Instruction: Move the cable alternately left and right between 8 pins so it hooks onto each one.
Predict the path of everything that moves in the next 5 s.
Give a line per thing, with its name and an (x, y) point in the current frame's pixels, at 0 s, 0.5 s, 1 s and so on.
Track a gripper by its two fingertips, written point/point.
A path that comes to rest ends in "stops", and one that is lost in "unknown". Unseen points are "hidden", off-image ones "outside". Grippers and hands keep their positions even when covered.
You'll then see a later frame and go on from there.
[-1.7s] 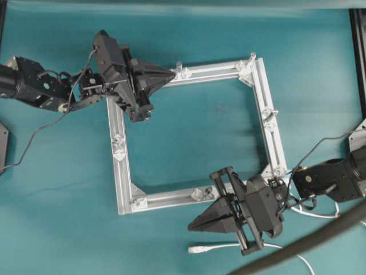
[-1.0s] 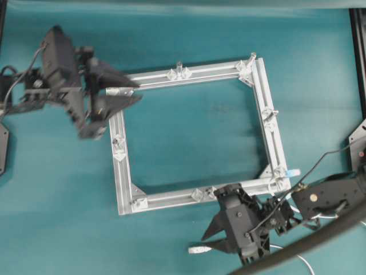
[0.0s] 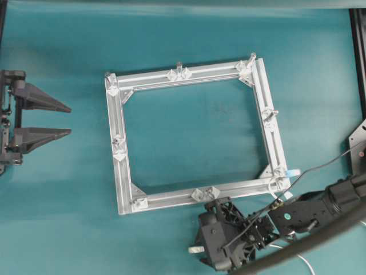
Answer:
white cable: (292, 235) (293, 228) (294, 221) (290, 216) (278, 215) (269, 217) (261, 219) (253, 219) (247, 217) (246, 213) (234, 201)
robot's left gripper: (69, 105)/(69, 138) (63, 107)/(62, 140) (60, 108)/(59, 141) (60, 108)/(59, 141) (60, 109)/(59, 141) (60, 109)/(59, 141) (60, 112)/(59, 144) (60, 117)/(58, 149) (60, 128)/(55, 161) stops
robot's right gripper: (207, 268)/(198, 242) (211, 254)/(209, 244) (238, 210)/(238, 201) (213, 147)/(218, 140) (168, 164)/(172, 156) (170, 223)/(171, 213) (133, 239)/(134, 228) (100, 231)/(102, 221) (100, 179)/(106, 171) (140, 160)/(147, 154) (121, 122)/(127, 115)

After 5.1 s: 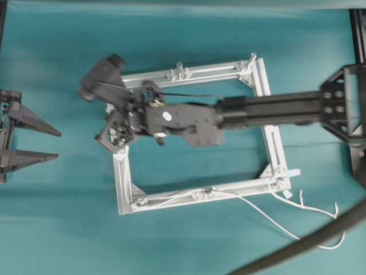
white cable: (230, 199) (220, 192) (211, 185) (204, 180) (202, 178) (197, 174) (192, 170) (188, 167) (185, 165) (183, 162) (183, 159)
robot's left gripper: (60, 129)/(54, 162) (60, 129)/(54, 162) (60, 129)/(54, 162) (60, 129)/(54, 162) (60, 129)/(54, 163) (60, 129)/(54, 163) (58, 133)/(52, 165) (35, 126)/(27, 160) (40, 128)/(33, 162) stops
robot's right gripper: (114, 119)/(120, 113) (93, 107)/(97, 100) (81, 86)/(86, 79) (91, 63)/(97, 58) (104, 60)/(111, 55) (117, 81)/(123, 76) (121, 100)/(127, 94) (123, 111)/(129, 104) (121, 131)/(125, 124) (167, 124)/(172, 117) (183, 106)/(188, 99)

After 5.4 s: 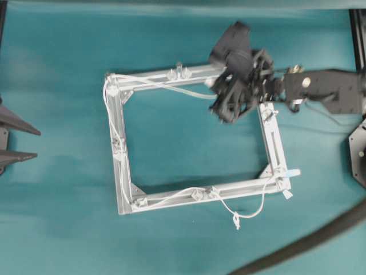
white cable: (182, 152) (182, 146) (182, 144) (183, 142) (184, 140) (184, 138) stops
robot's right gripper: (212, 93)/(217, 86) (221, 69)/(225, 60) (232, 73)/(235, 65) (240, 62)/(243, 53) (242, 50)/(244, 41) (245, 43)/(247, 34) (255, 51)/(258, 42) (261, 57)/(264, 49) (255, 72)/(256, 63) (257, 77)/(257, 68) (258, 86)/(258, 77)

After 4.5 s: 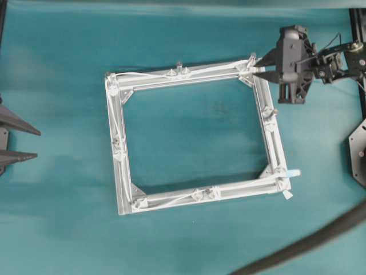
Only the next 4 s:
robot's right gripper: (257, 77)/(257, 69) (258, 86)/(258, 77) (260, 98)/(259, 71) (274, 83)/(277, 54) (268, 98)/(269, 68) (275, 102)/(274, 71) (338, 73)/(353, 42) (325, 110)/(327, 81) (327, 154)/(319, 122)

